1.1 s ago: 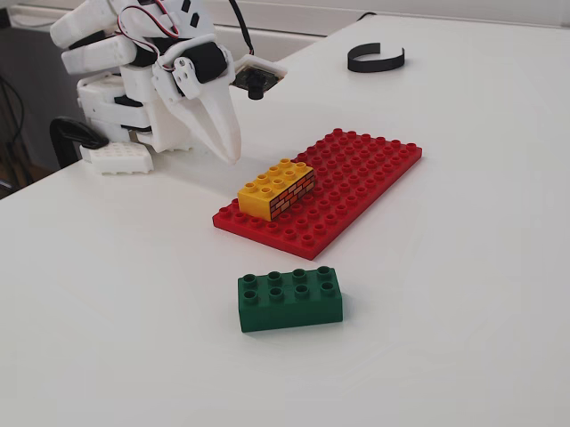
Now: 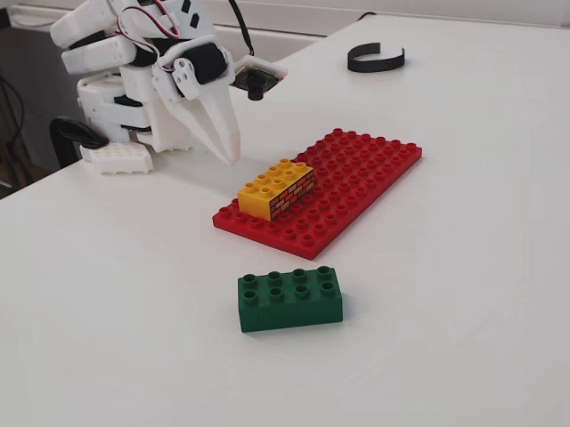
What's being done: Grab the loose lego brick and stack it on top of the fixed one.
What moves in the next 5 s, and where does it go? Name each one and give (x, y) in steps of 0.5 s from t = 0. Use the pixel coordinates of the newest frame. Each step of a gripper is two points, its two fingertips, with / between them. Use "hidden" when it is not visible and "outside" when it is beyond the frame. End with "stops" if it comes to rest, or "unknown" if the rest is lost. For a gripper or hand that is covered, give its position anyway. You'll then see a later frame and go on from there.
green lego brick: (289, 300) (289, 300) (289, 300) (289, 300) (289, 300) (290, 296) (294, 244) (301, 130) (272, 117) (265, 142) (268, 155)
white robot gripper: (237, 160)/(232, 165) (216, 110)/(212, 114) (230, 150)/(224, 148) (262, 231)/(254, 217) (271, 295)/(263, 261) (273, 327)/(265, 285) (279, 273)/(268, 240) (291, 156)/(272, 130) (278, 139)/(246, 120) (276, 163)/(241, 146) (281, 175)/(245, 159)

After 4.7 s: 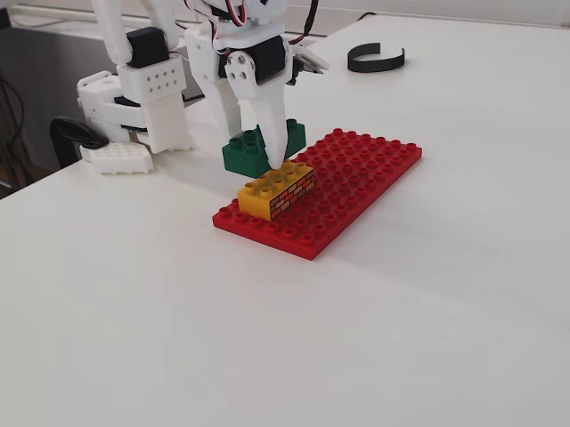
green lego brick: (264, 148) (272, 160) (273, 163) stops
white robot gripper: (276, 168)/(240, 152) (285, 179)/(248, 164) (286, 183)/(250, 167) (287, 186)/(249, 170) (288, 182)/(247, 168) (294, 139)/(248, 129) outside (208, 64)/(204, 68) (219, 106)/(214, 110) (234, 162)/(227, 166) (235, 162)/(228, 166)

